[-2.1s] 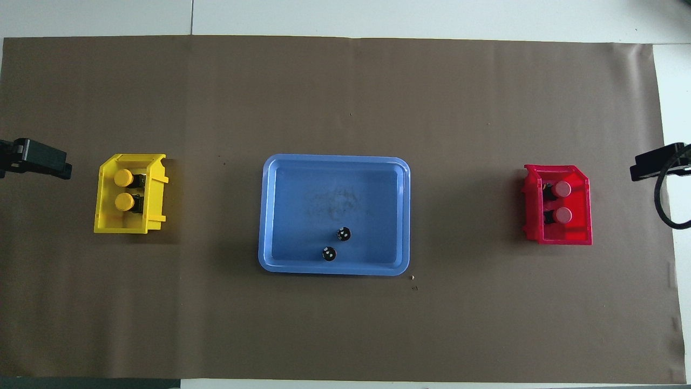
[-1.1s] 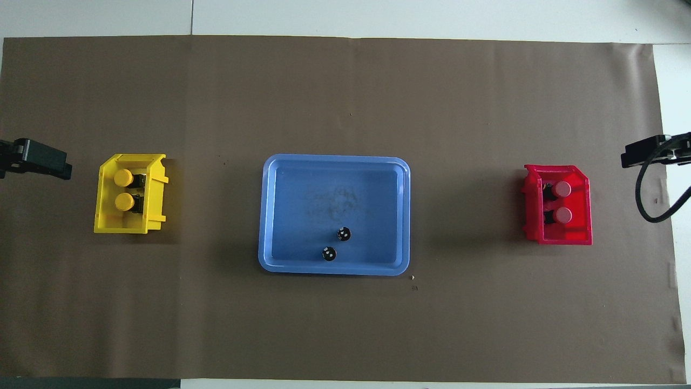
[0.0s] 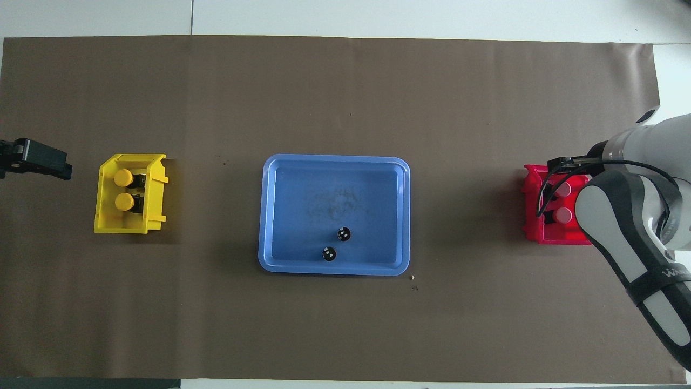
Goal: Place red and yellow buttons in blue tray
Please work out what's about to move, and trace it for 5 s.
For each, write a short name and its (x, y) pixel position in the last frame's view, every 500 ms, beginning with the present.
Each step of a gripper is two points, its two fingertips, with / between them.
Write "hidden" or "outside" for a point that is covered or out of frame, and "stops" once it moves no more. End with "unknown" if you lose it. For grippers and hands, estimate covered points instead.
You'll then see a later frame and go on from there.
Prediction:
red push button: (557, 190) (557, 190) (557, 190) (561, 187) (539, 166) (497, 147) hidden hidden hidden (349, 192) (349, 192)
yellow push button: (130, 178) (130, 178) (130, 178) (130, 178) (130, 178) (130, 178) (130, 178) (130, 178) (130, 178) (145, 172) (235, 148)
robot's left gripper: (63, 171)/(1, 171) (63, 171)/(1, 171) (63, 171)/(1, 171) (63, 171)/(1, 171) (65, 170)/(3, 170) (104, 185)/(55, 185) (118, 175)/(86, 175) (129, 170)/(97, 172) (133, 175)/(105, 177) (114, 165)/(95, 167) (258, 144)/(239, 150)
robot's right gripper: (582, 168)/(552, 168) (575, 178)/(546, 179) (576, 183)/(549, 183) (572, 184)/(554, 184) (607, 153)/(586, 156) (436, 152)/(415, 151) (380, 172)/(361, 170) (359, 190)/(342, 188) (397, 168)/(353, 161) (558, 169)/(509, 168) (594, 200)/(556, 202)

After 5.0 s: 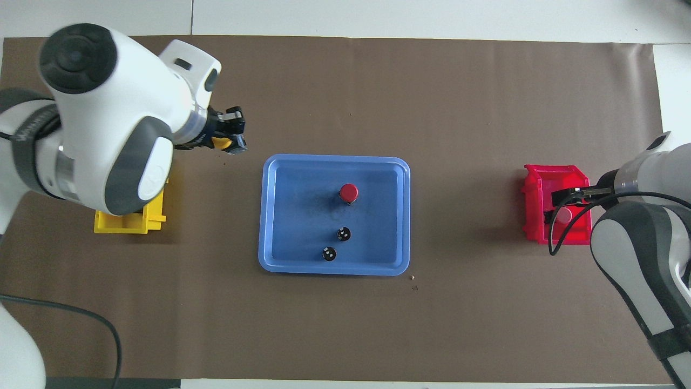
red push button: (558, 216) (558, 216) (558, 216) (558, 216) (557, 209) (552, 185) hidden hidden (387, 185) stops
yellow push button: (228, 144) (307, 187) (312, 194) stops
yellow push button: hidden hidden (128, 202) (128, 202) hidden (128, 202) (128, 202) (128, 202) (128, 202) (127, 201) (150, 195)
robot's left gripper: (239, 137)/(219, 144) (310, 181)/(293, 186) (313, 188)/(297, 193) (320, 192)/(303, 197) (314, 171)/(273, 184) (164, 114)/(117, 134) (121, 181)/(76, 181) (135, 200)/(103, 199) (128, 201)/(101, 201) (131, 202)/(108, 201) (114, 182)/(94, 182)
robot's right gripper: (595, 199)/(555, 201) (581, 202)/(551, 204) (579, 209)/(551, 211) (574, 214)/(549, 215) (575, 208)/(557, 210) (543, 167)/(522, 169) (415, 171)/(396, 169) (402, 181)/(385, 180) (405, 184)/(381, 182) (491, 146)/(444, 139) (639, 154)/(578, 143)

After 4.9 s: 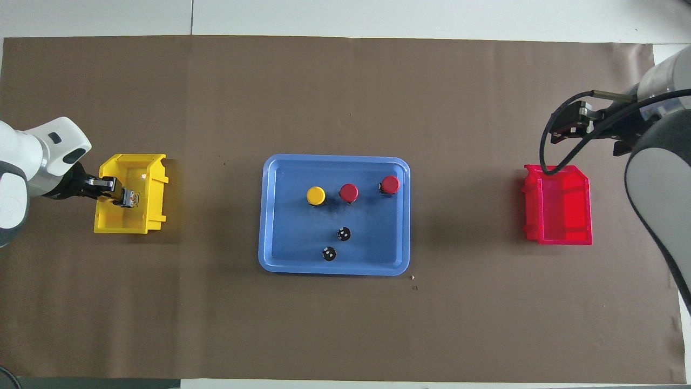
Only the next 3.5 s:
yellow push button: (122, 197) (242, 191) (271, 199) (283, 200) stops
robot's left gripper: (116, 194)/(98, 194) (249, 184)/(229, 188) (283, 197)/(265, 202) (290, 195)/(262, 202) (257, 178)/(213, 186) (152, 157)/(101, 159) (74, 164)/(18, 165) (67, 172)/(8, 172)
robot's right gripper: (614, 147)/(555, 137) outside/(628, 164) (685, 171)/(621, 166) (687, 173)/(623, 167) (690, 174)/(626, 168) (686, 183)/(622, 179) stops

